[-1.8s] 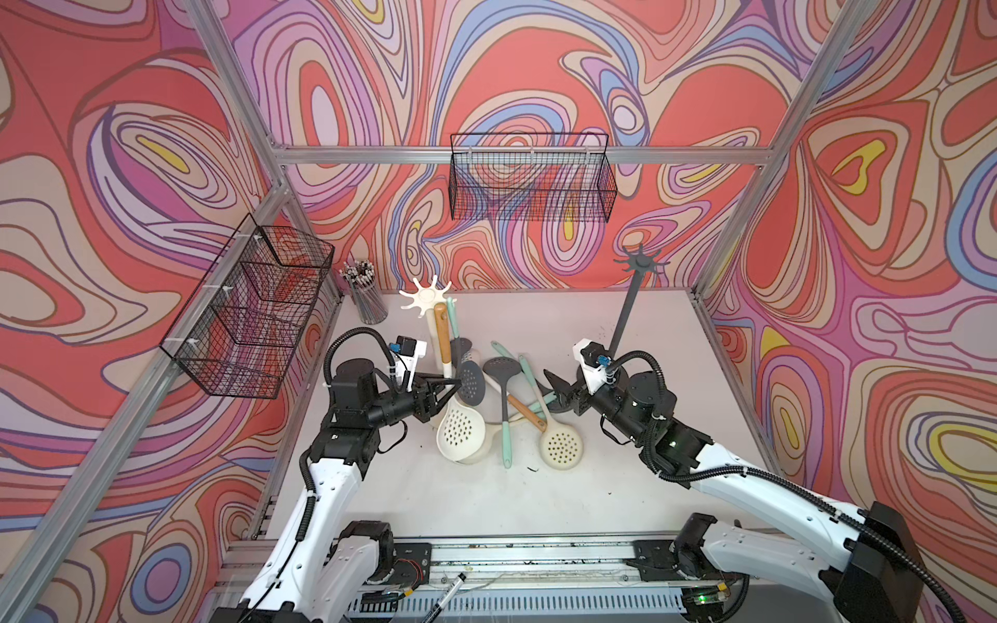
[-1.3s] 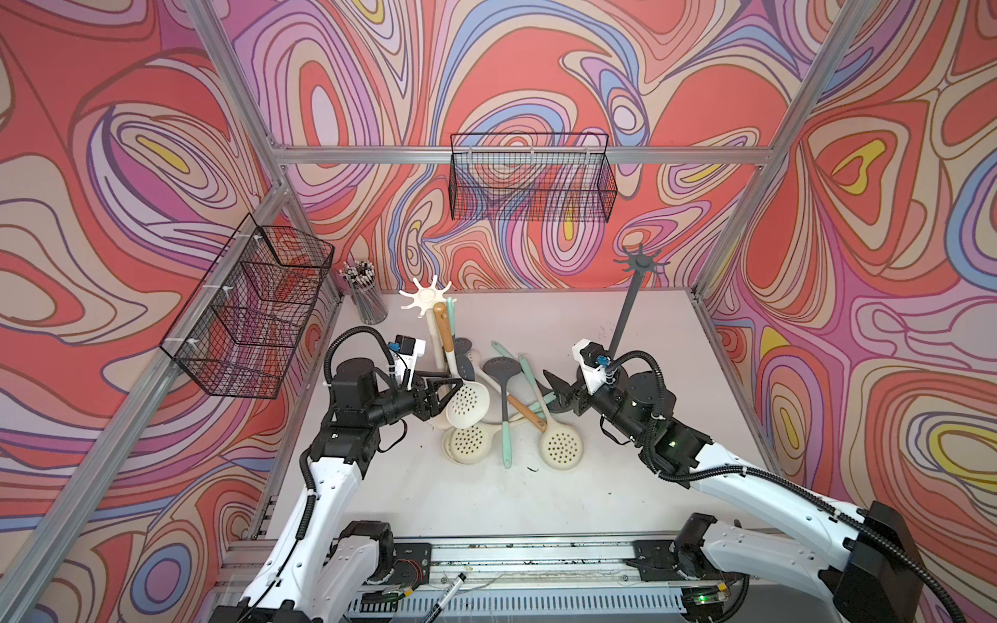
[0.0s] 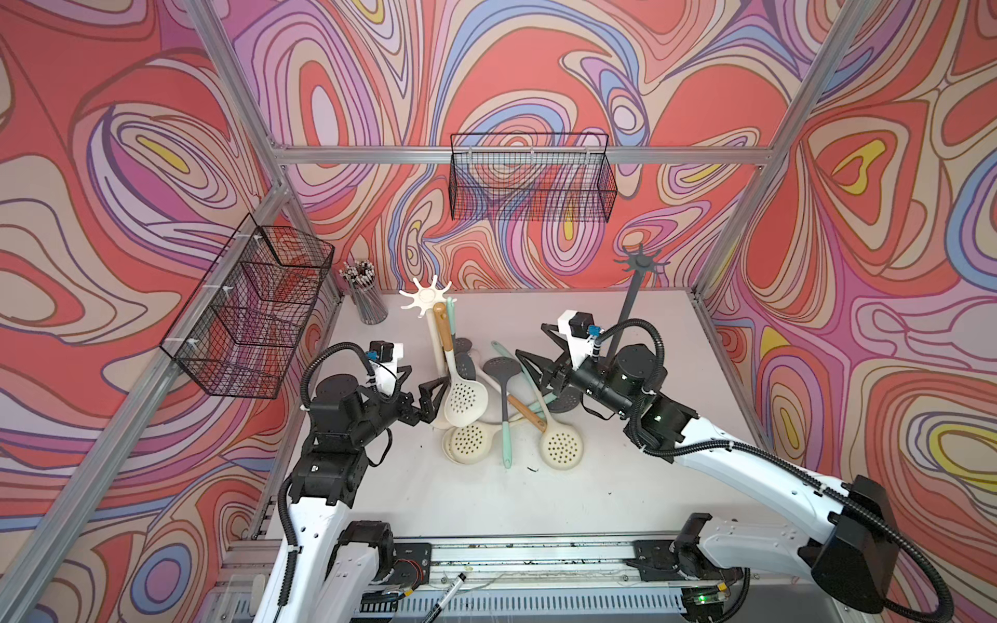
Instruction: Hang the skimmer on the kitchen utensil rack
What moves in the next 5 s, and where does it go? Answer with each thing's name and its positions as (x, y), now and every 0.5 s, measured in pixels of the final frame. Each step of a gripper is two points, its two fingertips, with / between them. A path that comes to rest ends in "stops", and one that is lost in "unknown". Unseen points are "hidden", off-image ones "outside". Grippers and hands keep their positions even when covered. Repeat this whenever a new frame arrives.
robot's left gripper: (411, 369)/(447, 380) (390, 374)/(430, 377) (386, 379)/(426, 379) stops
robot's right gripper: (516, 351)/(540, 328) (474, 330)/(500, 306) (450, 322)/(479, 298) (439, 315)/(468, 292) (436, 309)/(466, 286) (485, 339)/(515, 319) (513, 387)/(540, 374) (529, 388)/(550, 383) (535, 395)/(548, 391) (527, 395)/(537, 391) (533, 379)/(536, 378)

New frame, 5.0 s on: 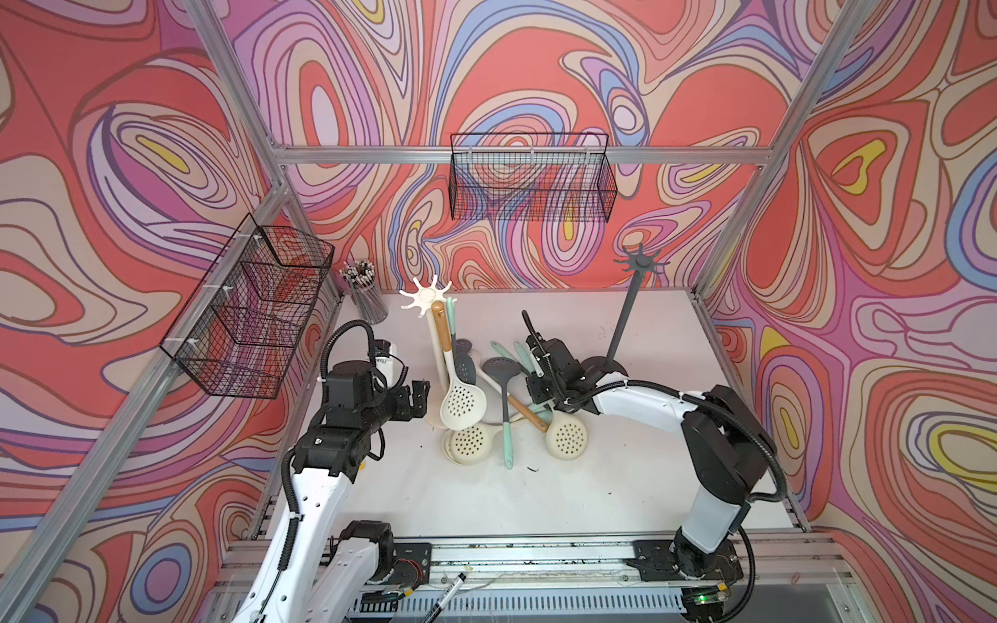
cream skimmer with mint handle: (553, 413) (573, 402) (564, 410) (544, 407) (531, 408) (522, 407) (517, 400) (513, 398) (509, 398) (506, 400) (491, 411)
robot's left gripper: (389, 384)/(428, 385) (389, 383)/(429, 383) (429, 402)/(453, 410) (447, 386)/(459, 396) (456, 374)/(465, 386) (480, 370)/(488, 387) (492, 360)/(496, 372) (494, 356)/(496, 362) (494, 355)/(496, 365) (498, 351)/(498, 354) (486, 361)/(488, 366)
robot's right gripper: (533, 379)/(536, 378) (551, 365)/(555, 363) (539, 379)/(542, 377) (524, 381)/(525, 379) (510, 386)/(511, 383) (503, 385)/(504, 383) (497, 380)/(497, 378) (493, 376)/(493, 374) stops

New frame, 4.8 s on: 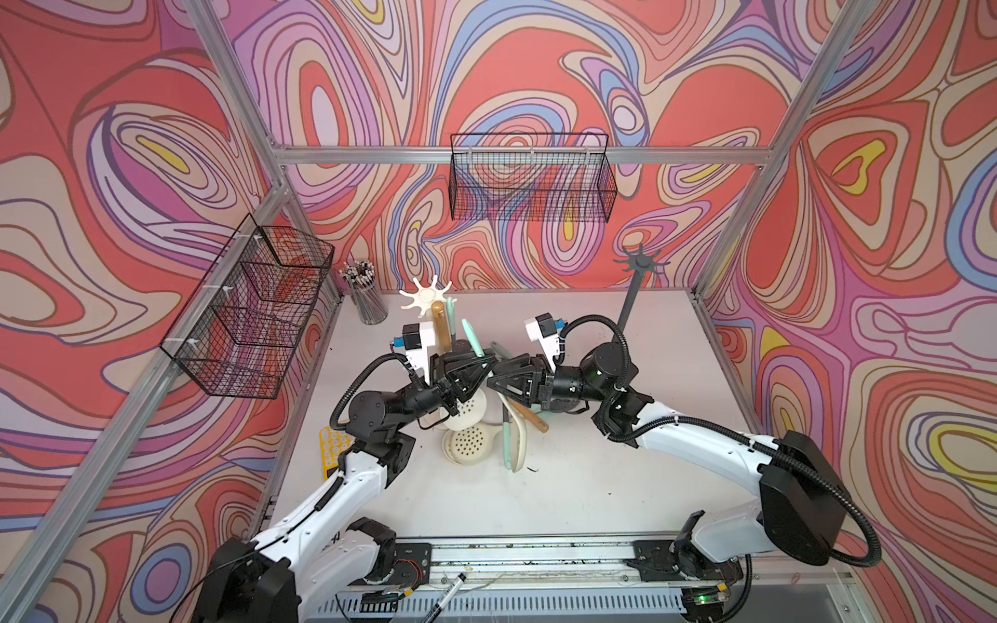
cream skimmer with mint handle: (503, 402) (468, 429) (439, 440) (423, 431) (422, 417) (427, 407) (428, 402) (421, 405) (423, 401) stops
robot's left gripper: (493, 354)/(495, 359) (464, 369)/(469, 373) (428, 376)/(435, 377) (417, 366)/(425, 367) (423, 352)/(431, 354) (426, 349)/(434, 351) (427, 342)/(435, 345) stops
robot's right gripper: (488, 381)/(487, 372) (496, 371)/(504, 359) (513, 363)/(528, 352) stops

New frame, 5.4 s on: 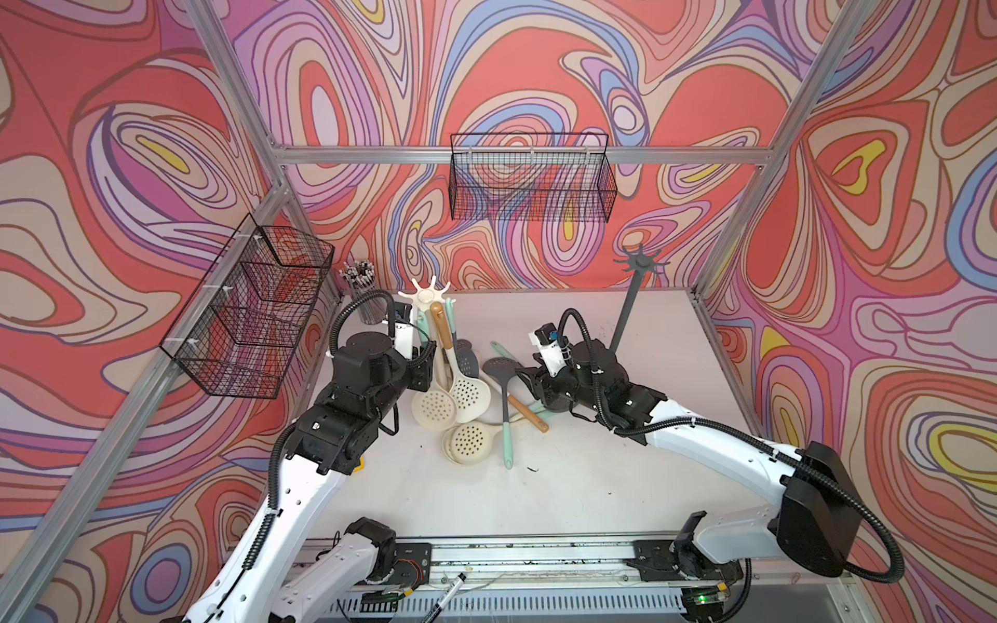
robot's left gripper: (410, 339)/(435, 344) (396, 343)/(442, 353) (381, 381)/(427, 383) (376, 394)/(412, 384) (390, 375)/(421, 368) (404, 351)/(430, 359) (419, 339)/(431, 352) (425, 329)/(431, 341) (427, 334)/(434, 349) (436, 340)/(440, 349) (439, 340)/(441, 343)
robot's right gripper: (516, 370)/(532, 358) (520, 375)/(537, 364) (519, 375)/(536, 365) (522, 390)/(539, 380) (517, 391)/(533, 381) (525, 371)/(541, 362) (529, 361)/(544, 352) (530, 360)/(546, 351) (517, 356)/(528, 344) stops

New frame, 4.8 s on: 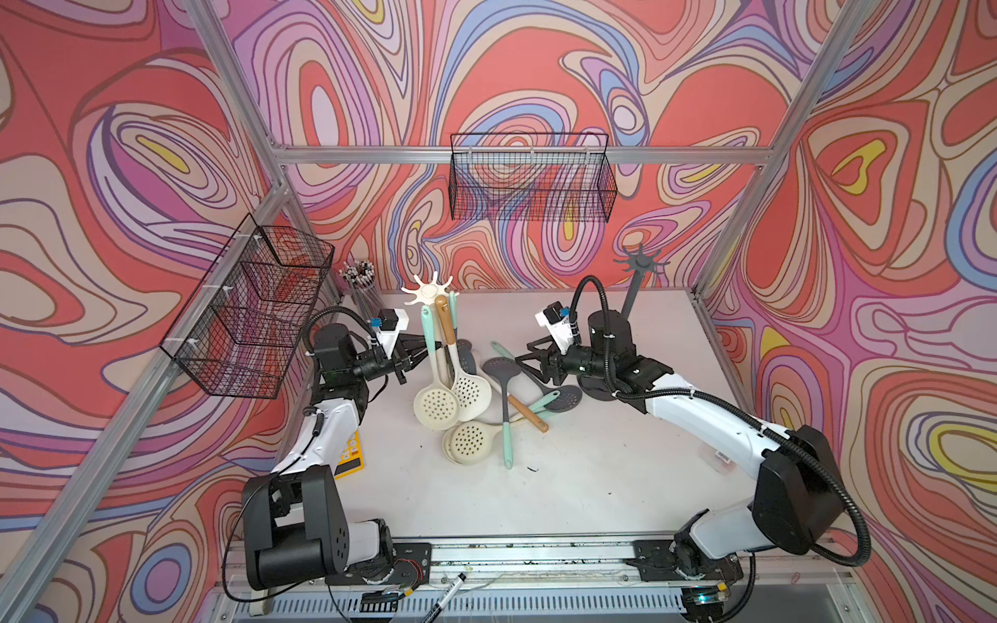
white skimmer with wooden handle: (464, 371) (466, 368) (469, 364) (463, 357) (461, 354) (453, 347) (461, 347) (453, 354) stops
cream skimmer with mint handle: (435, 382) (440, 384) (447, 385) (447, 378) (450, 375) (435, 357) (442, 360) (450, 366) stops
gray slotted spoon with mint handle: (463, 354) (459, 351) (455, 347) (449, 343) (449, 340) (449, 322) (446, 332) (439, 343) stops
robot's left gripper: (438, 341)/(439, 343) (437, 343)/(440, 347) (435, 343)/(440, 346) (428, 341)/(433, 343) (427, 339)/(434, 341) (416, 339)/(417, 339) (412, 342)/(431, 343) (401, 352)/(437, 357) (378, 375)/(424, 376) (386, 404)/(430, 401) (393, 418)/(435, 412)
robot's right gripper: (516, 360)/(527, 348) (520, 364)/(531, 352) (524, 362)/(535, 351) (526, 359)/(539, 349) (528, 359)/(540, 349) (530, 361)/(543, 351) (529, 361)/(542, 351) (526, 364)/(539, 355) (525, 388)/(540, 383) (524, 401)/(539, 394) (506, 421)/(520, 415)

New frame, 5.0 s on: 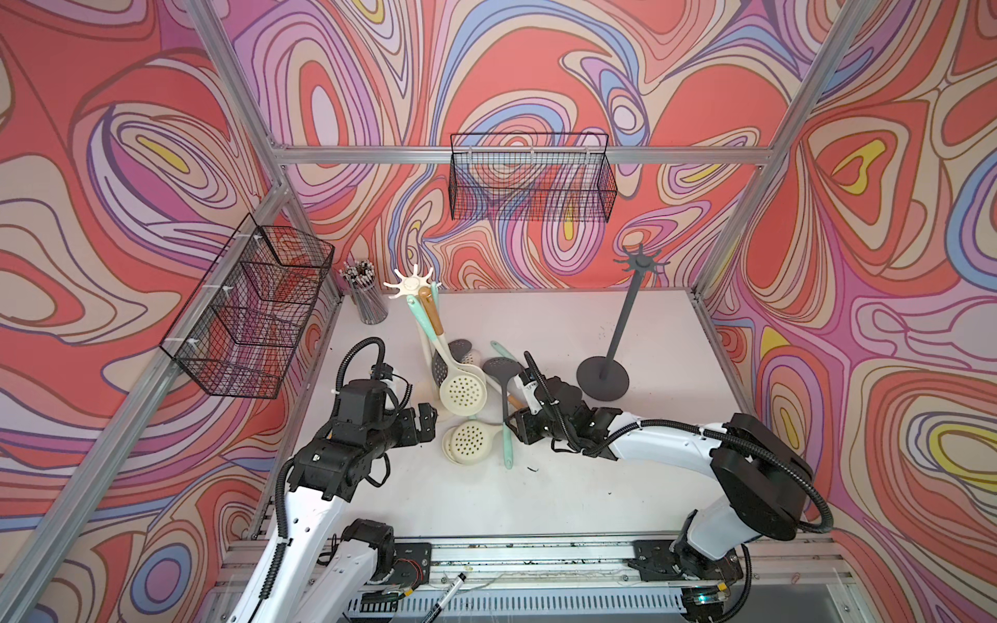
gray skimmer with mint handle: (503, 400) (505, 396) (506, 392) (524, 382) (544, 372) (553, 370) (558, 370) (539, 371) (531, 364) stops
robot's left gripper: (393, 418)/(435, 412) (398, 420)/(439, 415) (406, 417)/(445, 416) (426, 413)/(458, 425) (441, 401)/(467, 436) (473, 402)/(492, 440) (504, 407)/(523, 448) (527, 385)/(539, 406) (530, 375)/(539, 391) (540, 373)/(544, 380) (540, 370)/(543, 376)
robot's right gripper: (506, 421)/(520, 415) (497, 414)/(510, 415) (502, 409)/(504, 409) (517, 391)/(518, 391) (539, 381)/(540, 382) (550, 375)/(550, 376) (552, 369)/(553, 370) (533, 367)/(533, 369) (525, 359)/(525, 361) stops

